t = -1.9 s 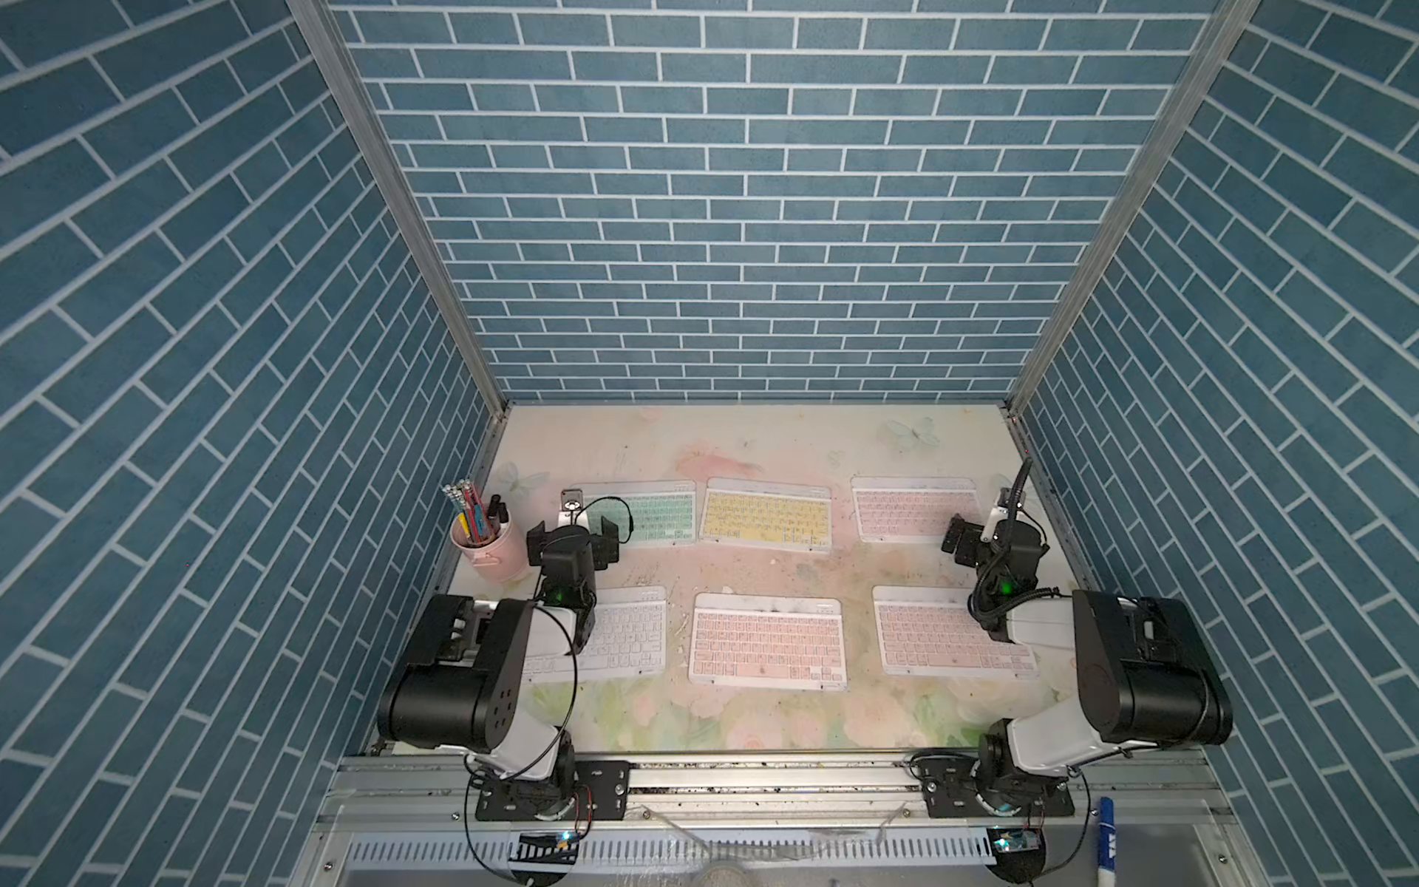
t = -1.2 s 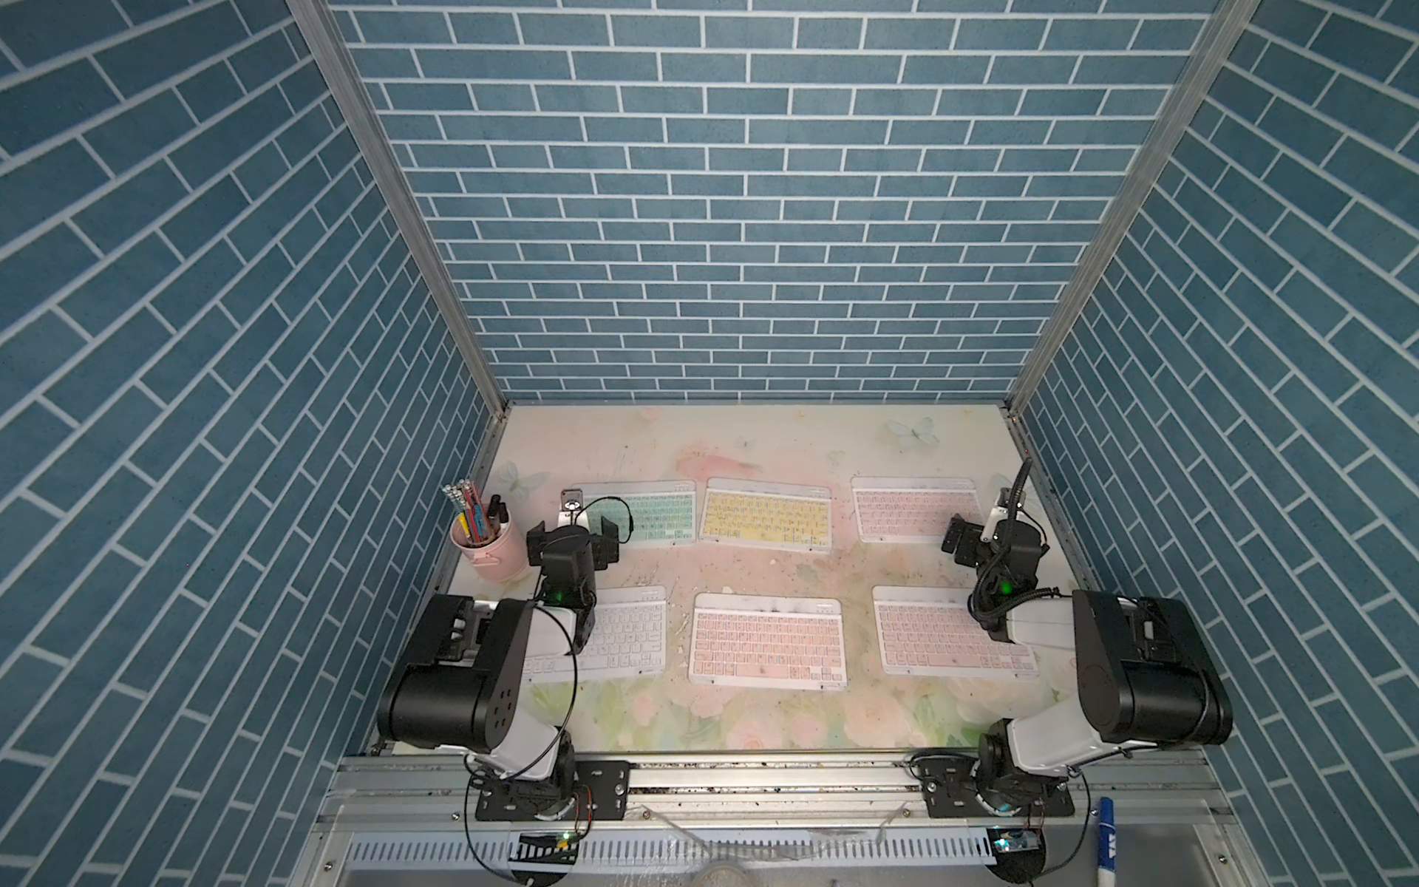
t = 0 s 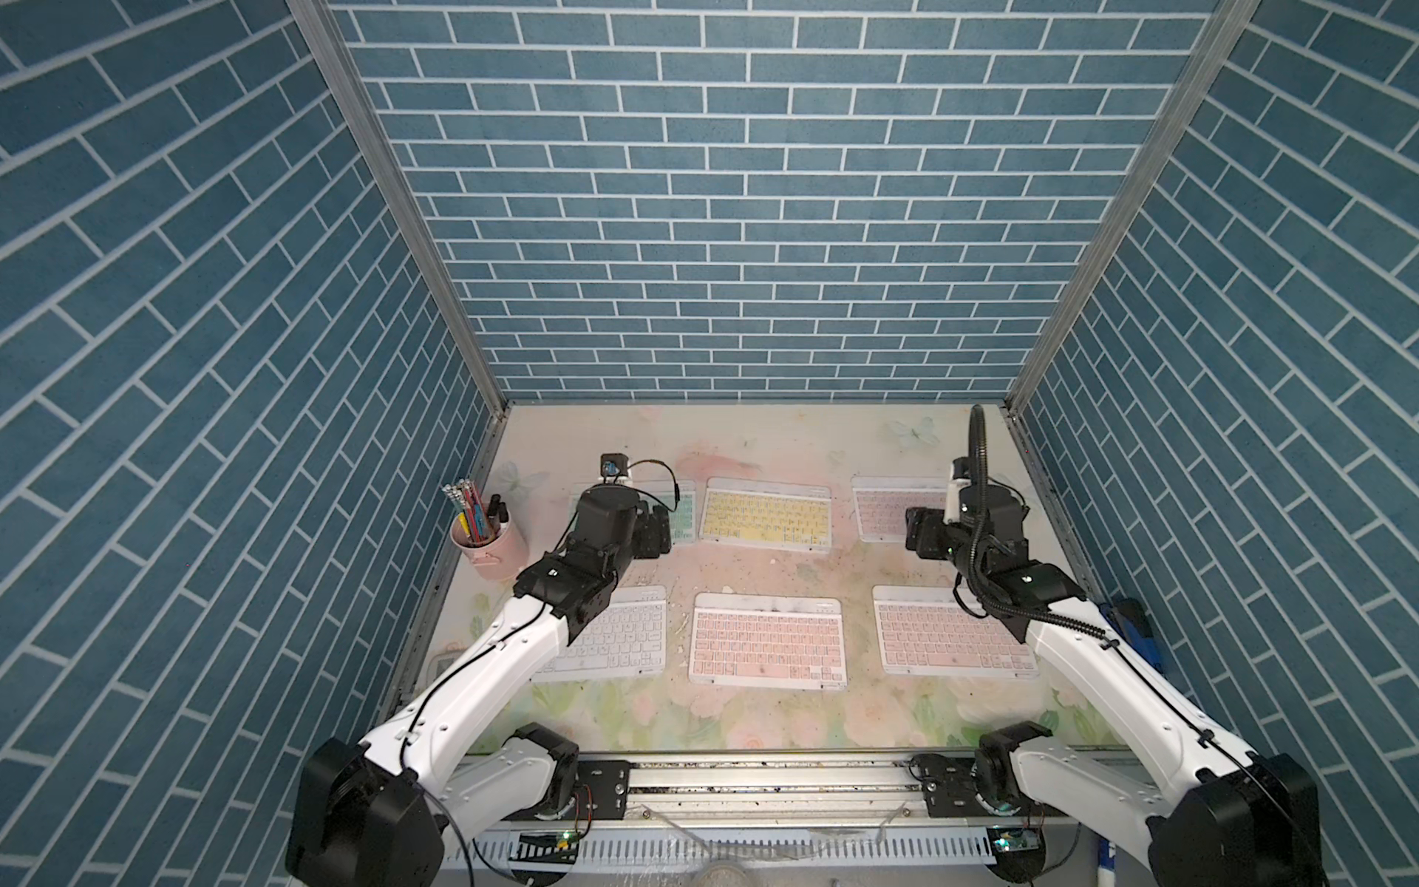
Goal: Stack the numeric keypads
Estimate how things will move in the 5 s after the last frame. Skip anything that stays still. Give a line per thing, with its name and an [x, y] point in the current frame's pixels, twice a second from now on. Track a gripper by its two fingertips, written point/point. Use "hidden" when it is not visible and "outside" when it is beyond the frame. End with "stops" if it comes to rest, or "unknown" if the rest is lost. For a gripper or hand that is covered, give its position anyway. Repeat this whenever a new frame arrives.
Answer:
robot's left gripper: [616, 511]/[664, 510] [651, 618]/[702, 622] [660, 633]/[710, 636] [683, 635]/[730, 640] [692, 648]/[739, 654] [691, 647]/[739, 652] [693, 648]/[741, 654] [683, 647]/[732, 653] stops
robot's right gripper: [909, 514]/[952, 517] [857, 620]/[895, 617] [843, 632]/[880, 630] [829, 641]/[864, 643] [809, 644]/[842, 646] [810, 649]/[843, 653] [816, 656]/[850, 661] [803, 648]/[831, 657] stops

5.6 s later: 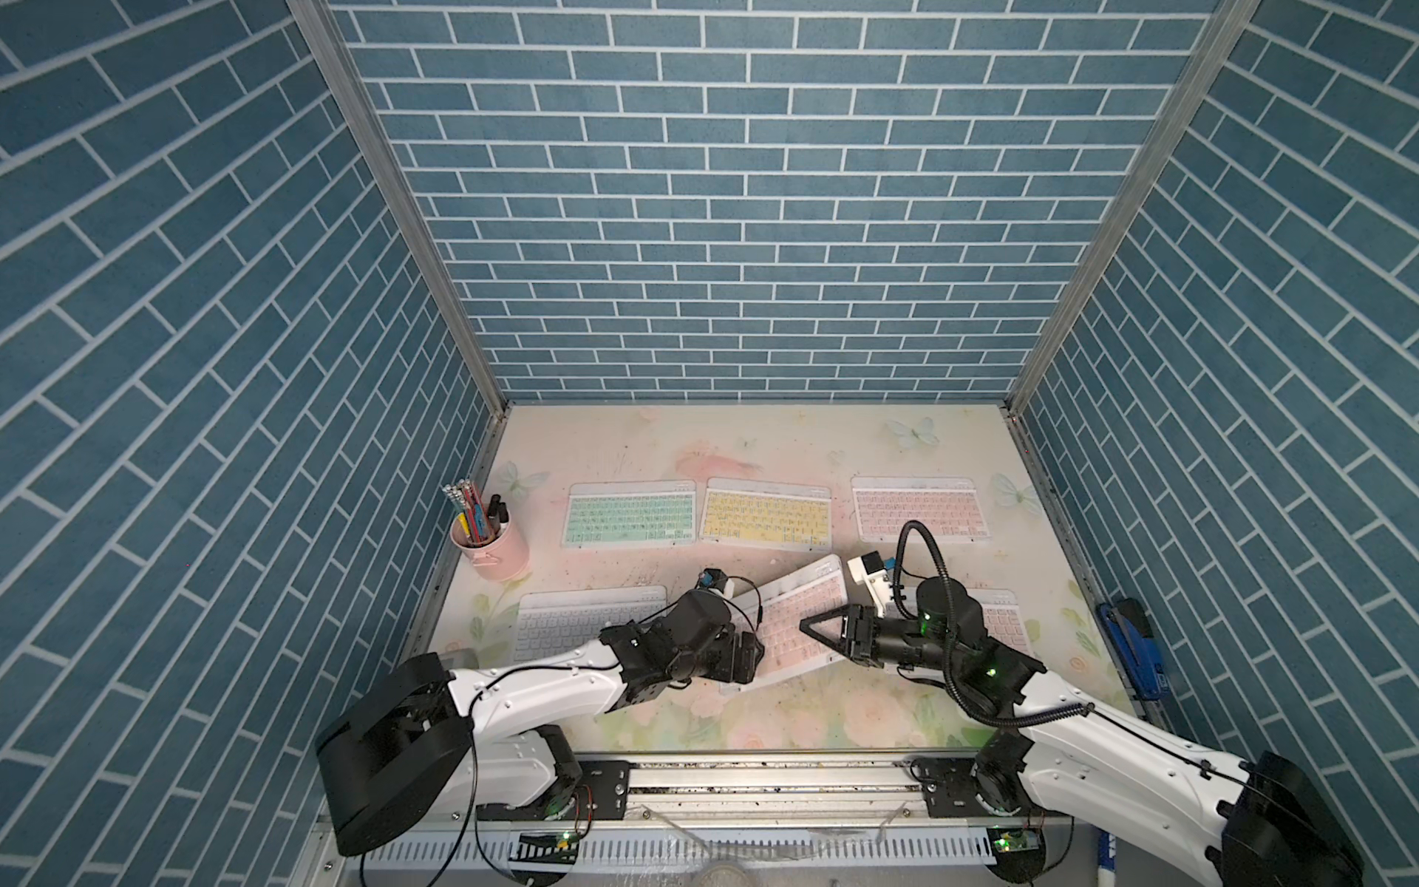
pink keyboard: [783, 623] [785, 631] [789, 625] [793, 569] [777, 513] stops
robot's left gripper: [718, 644]/[763, 652] [707, 639]/[754, 646] [695, 636]/[744, 642] [671, 588]/[723, 587] [642, 578]/[693, 570] [657, 570]/[706, 564] stops
robot's right gripper: [801, 626]/[810, 632] [813, 651]/[816, 653] [813, 646]/[814, 646] [822, 582]/[823, 583] [804, 521]/[805, 521] [793, 507]/[794, 508] [796, 514]/[796, 515] [798, 516]/[800, 519] [798, 516]/[805, 526] [803, 519]/[815, 530] [812, 522]/[828, 532]

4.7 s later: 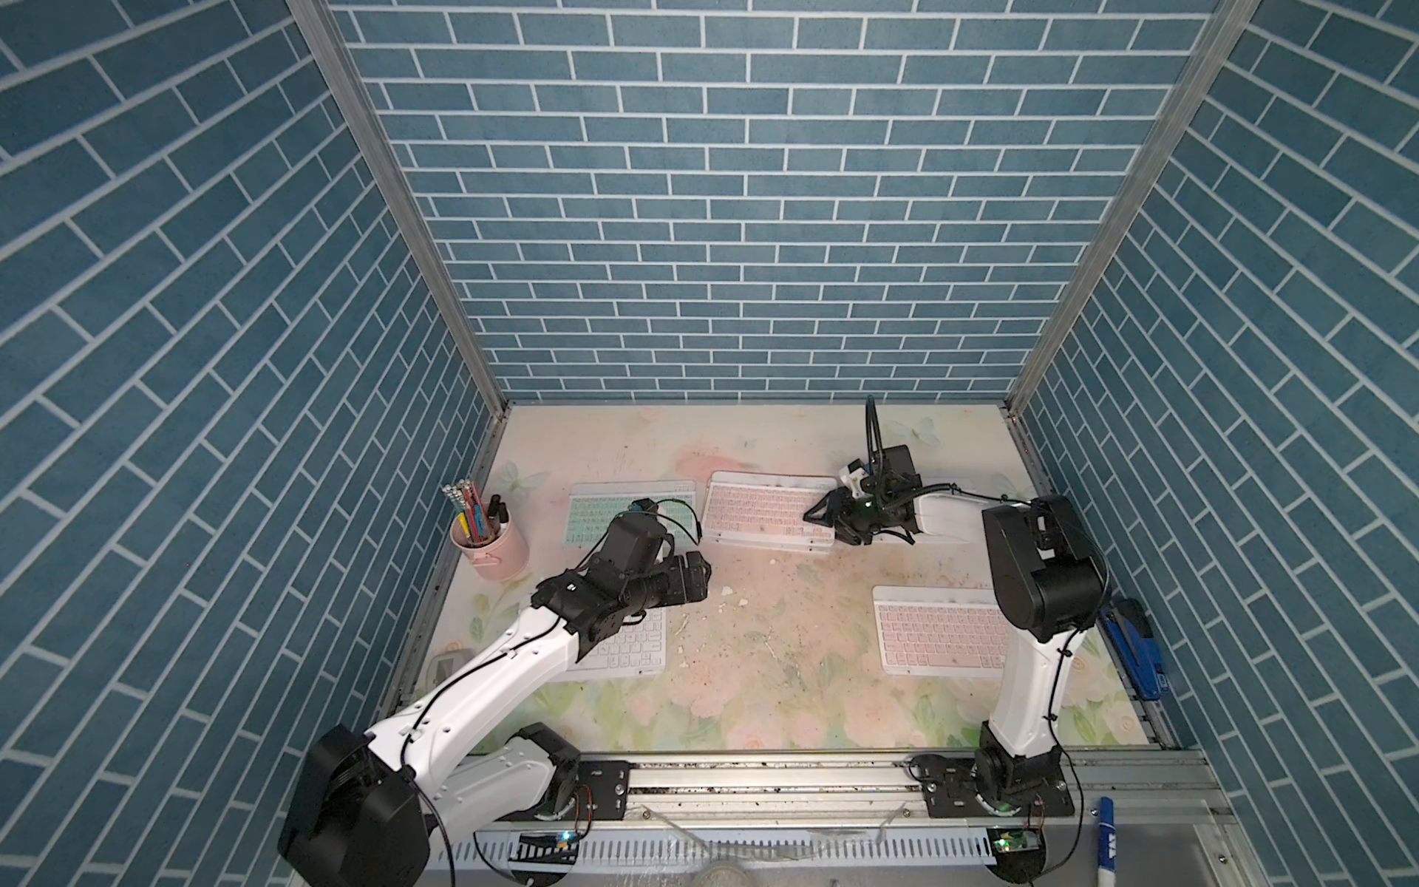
pink keyboard: [953, 632] [953, 632] [953, 632] [953, 632] [948, 631] [922, 628] [896, 625] [835, 623] [809, 623] stops
robot's left gripper: [661, 575]/[709, 569] [661, 574]/[708, 567] [660, 573]/[708, 566] [660, 596]/[709, 593] [660, 601]/[709, 600] [660, 602]/[709, 600] [654, 600]/[703, 599] [639, 610]/[690, 607] [657, 616]/[708, 615] [697, 624]/[745, 625] [707, 625]/[755, 624]
robot's right gripper: [806, 517]/[819, 528] [815, 524]/[831, 534] [826, 522]/[845, 531] [881, 584]/[905, 591] [884, 636]/[910, 640] [864, 630]/[889, 632] [813, 623]/[836, 623] [737, 635]/[760, 633] [790, 604]/[813, 606] [878, 609]/[903, 618] [844, 626]/[867, 631]

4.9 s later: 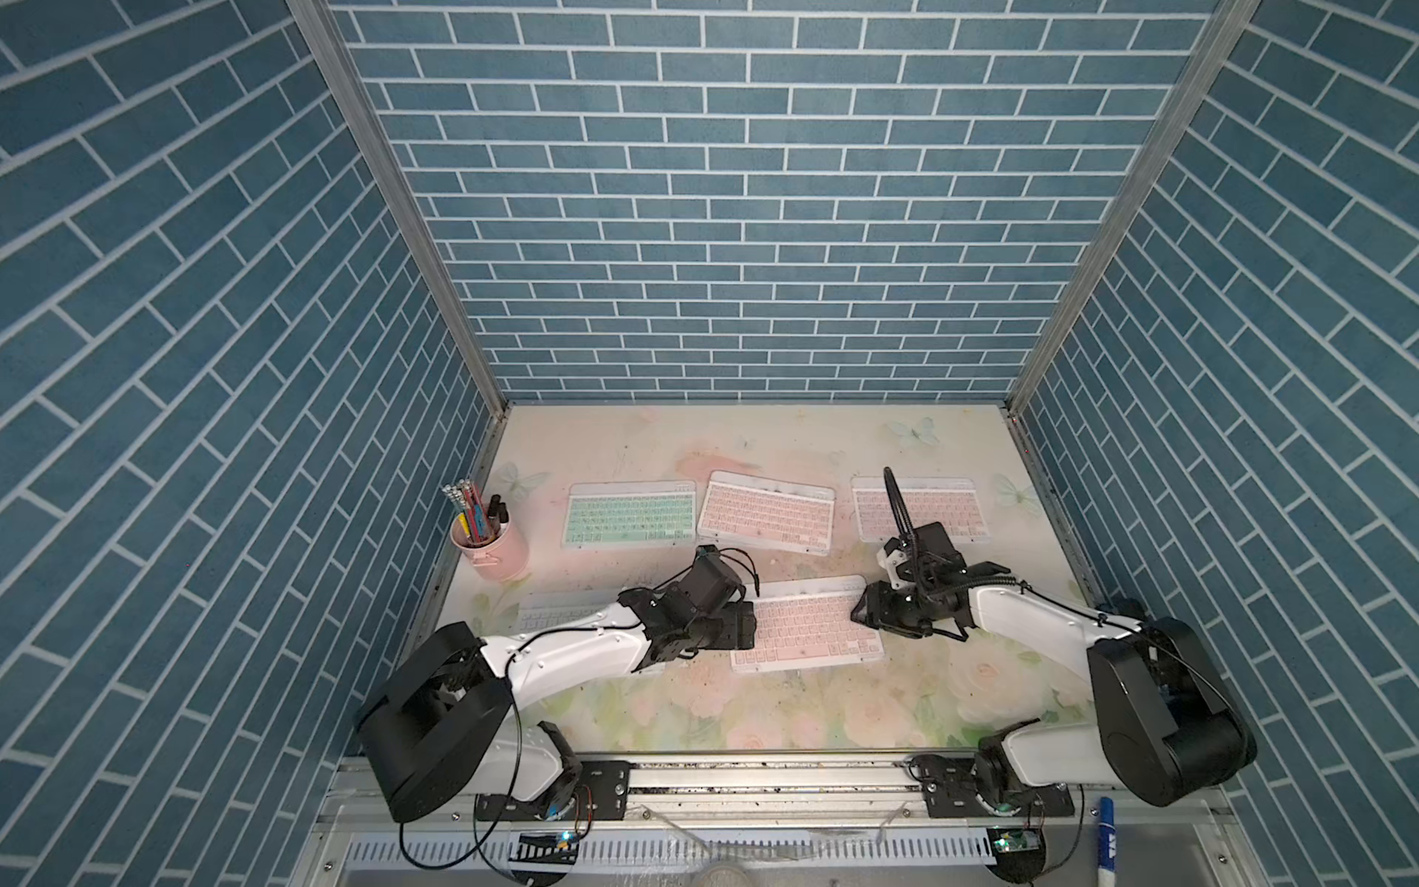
pink keyboard: [803, 623] [788, 625] [781, 623] [775, 620] [769, 615] [767, 620] [778, 625] [783, 622] [780, 614] [782, 544] [776, 509]
robot's left gripper: [707, 624]/[755, 624] [704, 627]/[751, 626] [710, 618]/[757, 619] [703, 617]/[750, 618] [697, 623]/[744, 624] [694, 629]/[742, 631] [715, 633]/[760, 636] [720, 626]/[764, 630] [706, 610]/[752, 610] [662, 572]/[710, 564] [665, 573]/[712, 565]
robot's right gripper: [852, 618]/[876, 624] [843, 631]/[867, 636] [833, 620]/[854, 627] [830, 609]/[847, 621] [825, 602]/[840, 613] [823, 605]/[836, 615] [809, 629]/[822, 637] [818, 624]/[825, 627] [824, 619]/[825, 620] [825, 557]/[826, 557] [812, 509]/[812, 509]

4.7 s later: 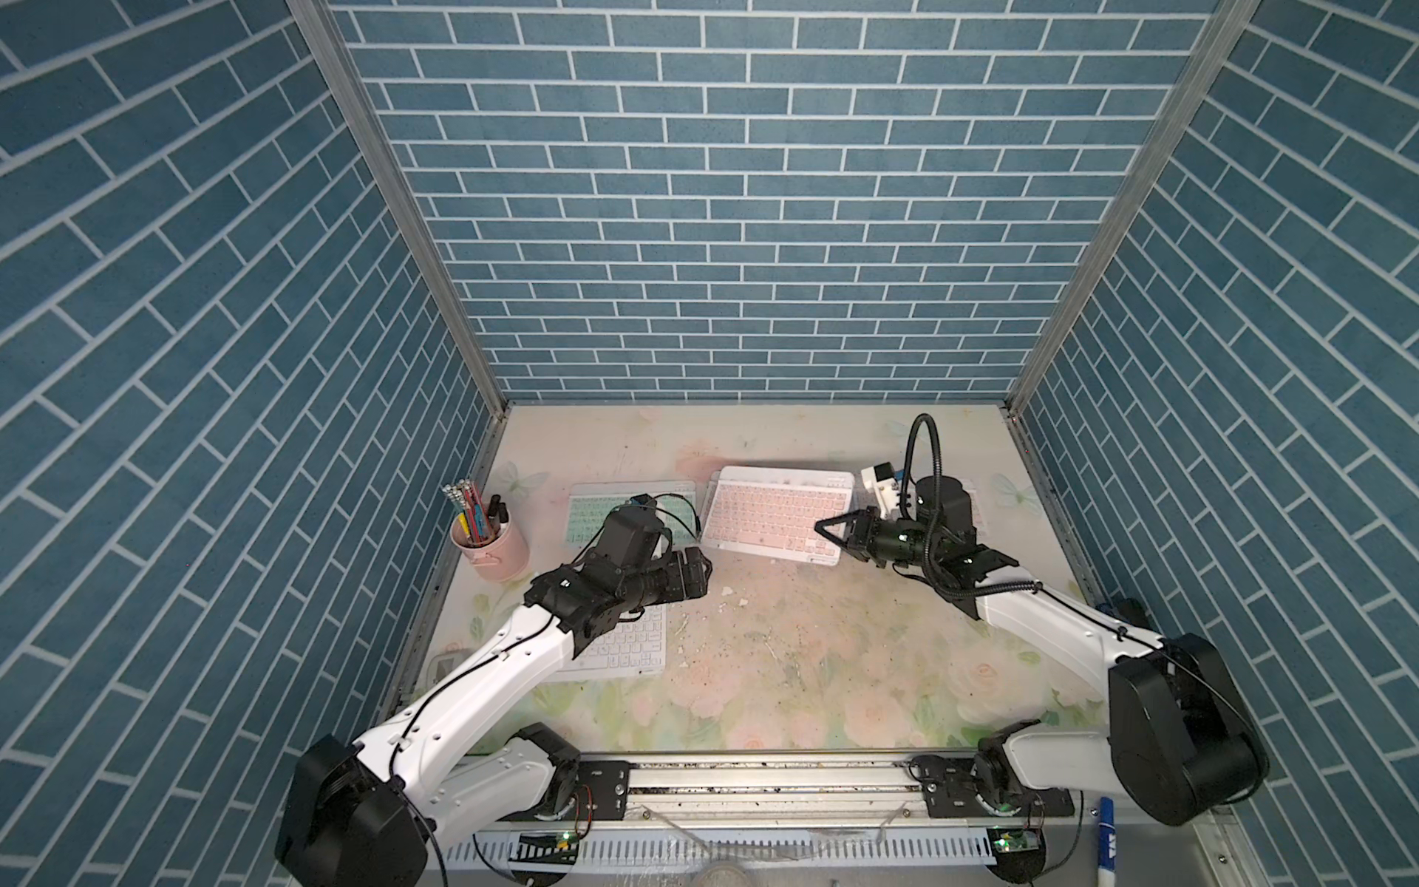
robot's right gripper: [818, 525]/[819, 526] [808, 511]/[809, 512] [805, 508]/[805, 509] [808, 508]/[810, 512] [808, 508]/[814, 516] [811, 516]/[820, 525] [814, 518]/[825, 527] [823, 522]/[837, 530] [866, 511]/[882, 517] [899, 506]/[914, 512] [900, 507]/[914, 512]

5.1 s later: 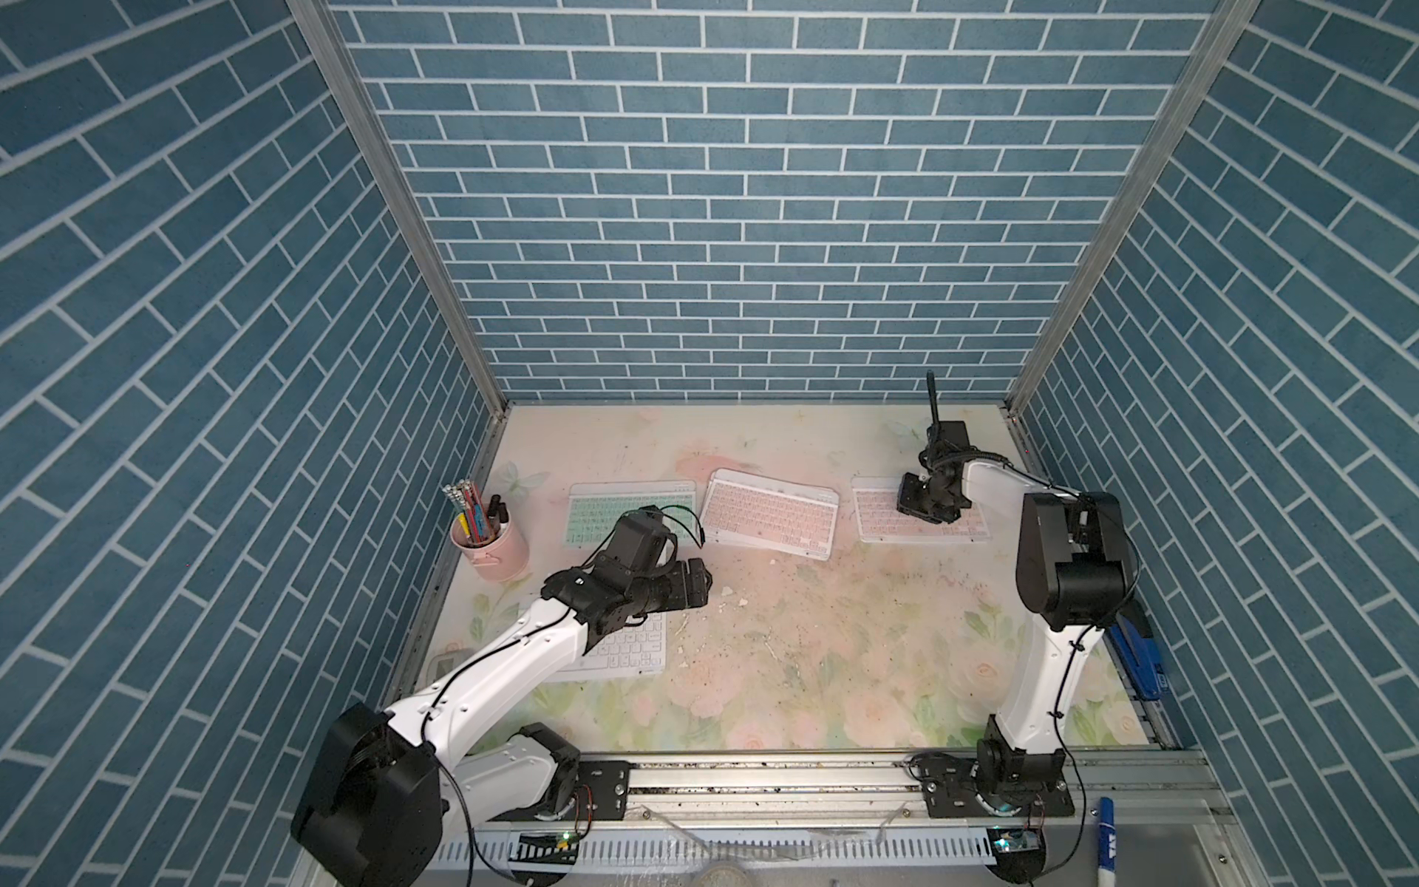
pink keyboard: [918, 510] [920, 523] [915, 561] [896, 609] [858, 640] [849, 645] [849, 645] [828, 643] [804, 641] [791, 641] [779, 640]
robot's left gripper: [663, 585]/[710, 579] [664, 582]/[711, 576] [659, 580]/[706, 574] [653, 582]/[701, 576] [654, 601]/[702, 596] [686, 618]/[734, 619] [700, 604]/[748, 605] [699, 607]/[747, 607] [690, 624]/[737, 623] [688, 635]/[736, 633] [691, 642]/[738, 640]
robot's right gripper: [900, 509]/[915, 514] [901, 524]/[915, 529] [890, 569]/[905, 573] [869, 617]/[884, 620] [825, 648]/[841, 650] [874, 629]/[899, 638] [914, 643]/[948, 659] [896, 641]/[929, 654] [841, 624]/[871, 635] [844, 636]/[874, 646] [820, 651]/[850, 657]

